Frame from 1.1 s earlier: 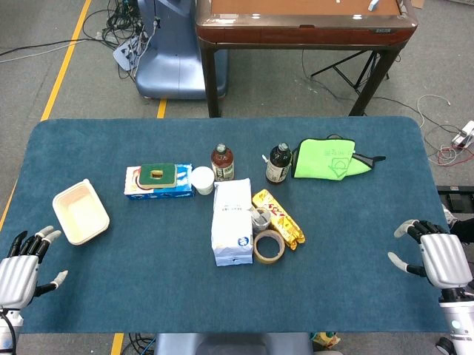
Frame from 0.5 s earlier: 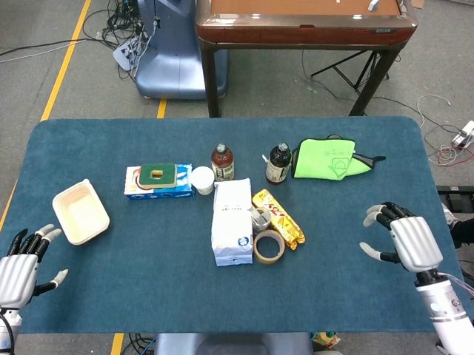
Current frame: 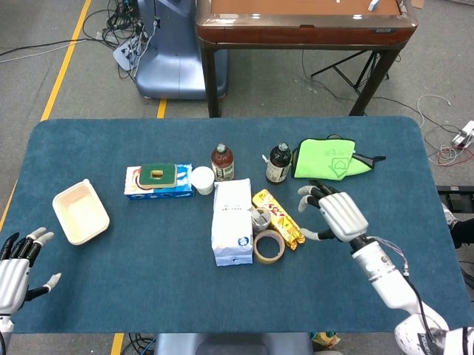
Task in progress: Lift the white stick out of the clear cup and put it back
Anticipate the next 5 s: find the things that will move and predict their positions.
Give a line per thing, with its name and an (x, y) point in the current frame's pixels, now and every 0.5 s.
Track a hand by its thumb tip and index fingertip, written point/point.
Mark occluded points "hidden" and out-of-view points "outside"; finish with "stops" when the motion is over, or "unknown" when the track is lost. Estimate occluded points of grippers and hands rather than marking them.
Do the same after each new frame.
white-capped translucent stick: (257, 215) (257, 215) (257, 215) (257, 215) (257, 213) (262, 208) (282, 200) (298, 200) (304, 204) (316, 201) (317, 203)
left robot hand: (60, 274)/(53, 234) (59, 275)/(53, 235) (60, 278)/(52, 238) (57, 284)/(49, 244) (54, 285)/(46, 246) (59, 279)/(51, 239) (66, 273)/(60, 233) (72, 272)/(66, 232) (73, 273)/(68, 233) stops
right robot hand: (301, 230)/(300, 210) (273, 226)/(267, 203) (261, 221)/(256, 203) (256, 220)/(253, 203) (256, 217)/(254, 203) (262, 213)/(261, 199) (283, 206)/(280, 192) (298, 206)/(294, 193) (305, 209)/(300, 198) (317, 206)/(313, 195) (318, 206)/(314, 196)

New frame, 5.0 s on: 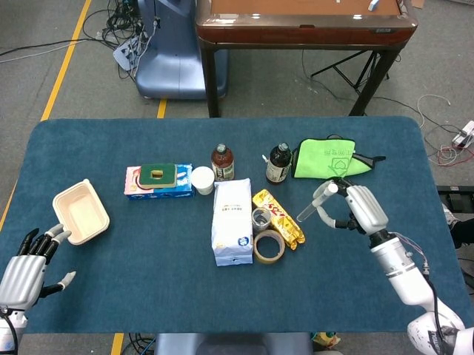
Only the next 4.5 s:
white-capped translucent stick: (317, 203) (323, 204) (320, 205) (315, 203) (281, 198) (274, 196) (269, 204) (269, 212) (268, 219) (267, 219)
right robot hand: (318, 206)/(314, 196) (323, 208)/(321, 198) (321, 208)/(317, 198) (315, 208)/(312, 197) (283, 202)/(279, 192) (274, 200)/(271, 189) (270, 208)/(269, 190) (270, 218)/(264, 191) (279, 225)/(275, 188) (294, 224)/(292, 175)

